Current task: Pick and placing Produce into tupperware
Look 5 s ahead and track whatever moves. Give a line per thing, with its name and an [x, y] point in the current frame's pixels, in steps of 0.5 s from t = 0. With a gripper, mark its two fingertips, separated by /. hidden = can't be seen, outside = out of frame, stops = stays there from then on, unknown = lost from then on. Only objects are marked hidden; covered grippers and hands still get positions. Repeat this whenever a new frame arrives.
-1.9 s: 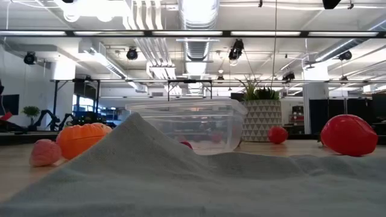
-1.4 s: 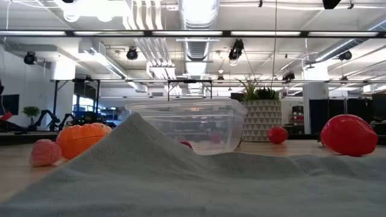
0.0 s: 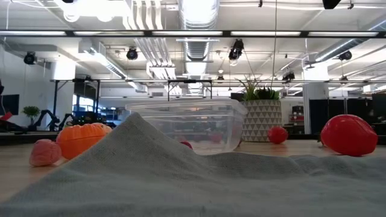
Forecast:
robot's right gripper: outside outside outside outside outside outside outside outside/[227, 3] [258, 39]/[268, 48] [311, 78]/[322, 79] [329, 115]/[342, 116]

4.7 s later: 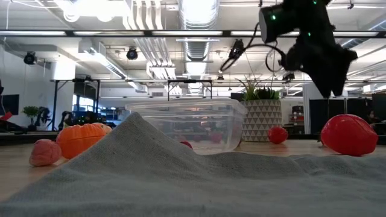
red toy strawberry: [328, 138] [328, 138] [328, 138] [328, 138] hidden hidden [296, 116] [231, 65] [215, 137] [212, 139] [212, 139]
robot's right gripper: [328, 100]/[338, 99] [321, 120]/[337, 123] [321, 131]/[336, 133] [322, 145]/[336, 145] [317, 145]/[330, 144] [320, 145]/[329, 145] [283, 117]/[292, 120] [219, 64]/[226, 75] [201, 93]/[213, 103] [229, 76]/[243, 82] [274, 104]/[288, 102]

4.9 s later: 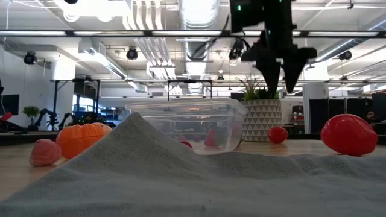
robot's right gripper: [274, 97]/[289, 94] [275, 124]/[286, 122] [271, 136]/[283, 134] [267, 121]/[285, 122] [258, 94]/[278, 97] [272, 98]/[290, 97] [288, 118]/[314, 120] [263, 109]/[282, 109] [258, 125]/[283, 122] [262, 133]/[288, 128] [258, 140]/[283, 135]

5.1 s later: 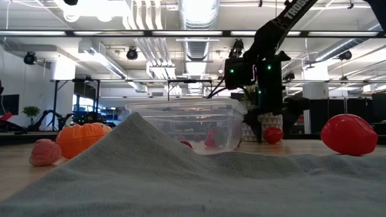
red toy strawberry: [212, 139] [212, 139] [212, 139] [212, 139] [212, 139] [212, 139] [193, 137] [179, 142] stops
small red toy tomato: [273, 135] [273, 135] [273, 135] [273, 134] [245, 97] [213, 77] [181, 132] [161, 135] stops
robot's left gripper: outside outside outside outside outside outside outside outside [122, 37]/[122, 37] [134, 57]/[134, 57] [134, 47]/[134, 47]
robot's right gripper: [259, 144]/[284, 138] [260, 145]/[282, 139] [262, 145]/[279, 141] [264, 143]/[278, 140] [230, 101]/[246, 103] [199, 81]/[215, 89] [191, 75]/[219, 88] [212, 63]/[238, 68] [255, 62]/[276, 59] [269, 58]/[291, 62] [276, 64]/[296, 68]

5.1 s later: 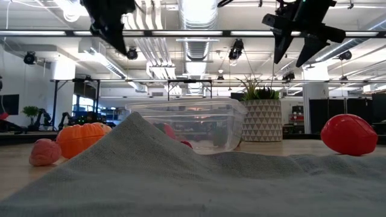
robot's left gripper: [125, 59]/[125, 59] [111, 89]/[121, 90] [121, 98]/[136, 97] [123, 118]/[138, 118] [117, 111]/[133, 110] [116, 116]/[131, 112] [115, 119]/[131, 114] [115, 125]/[131, 121] [124, 130]/[139, 126] [125, 132]/[140, 128] [125, 130]/[147, 124]
robot's right gripper: [276, 63]/[296, 66] [277, 51]/[297, 57] [280, 43]/[300, 50] [281, 45]/[300, 51] [281, 45]/[301, 51] [283, 48]/[304, 54] [293, 47]/[311, 51] [301, 39]/[317, 44] [299, 41]/[315, 45] stops

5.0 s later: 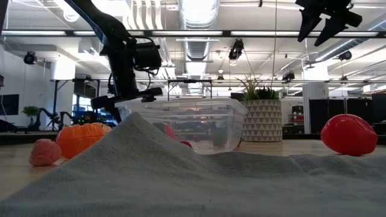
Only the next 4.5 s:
green toy lime: hidden hidden hidden hidden hidden hidden [201, 79] [202, 114] [202, 136] [201, 136]
robot's left gripper: [125, 130]/[147, 124] [129, 135]/[151, 131] [133, 139]/[154, 136] [137, 137]/[153, 135] [139, 135]/[154, 133] [179, 73]/[194, 57] [190, 96]/[216, 77] [125, 87]/[154, 77] [88, 100]/[109, 100] [111, 90]/[134, 81]
robot's right gripper: [299, 42]/[315, 46] [299, 42]/[314, 46] [299, 42]/[314, 46] [299, 42]/[314, 46] [299, 42]/[314, 46] [300, 43]/[314, 46] [313, 49]/[326, 50] [320, 48]/[332, 49] [317, 47]/[330, 48] [329, 48]/[338, 57]

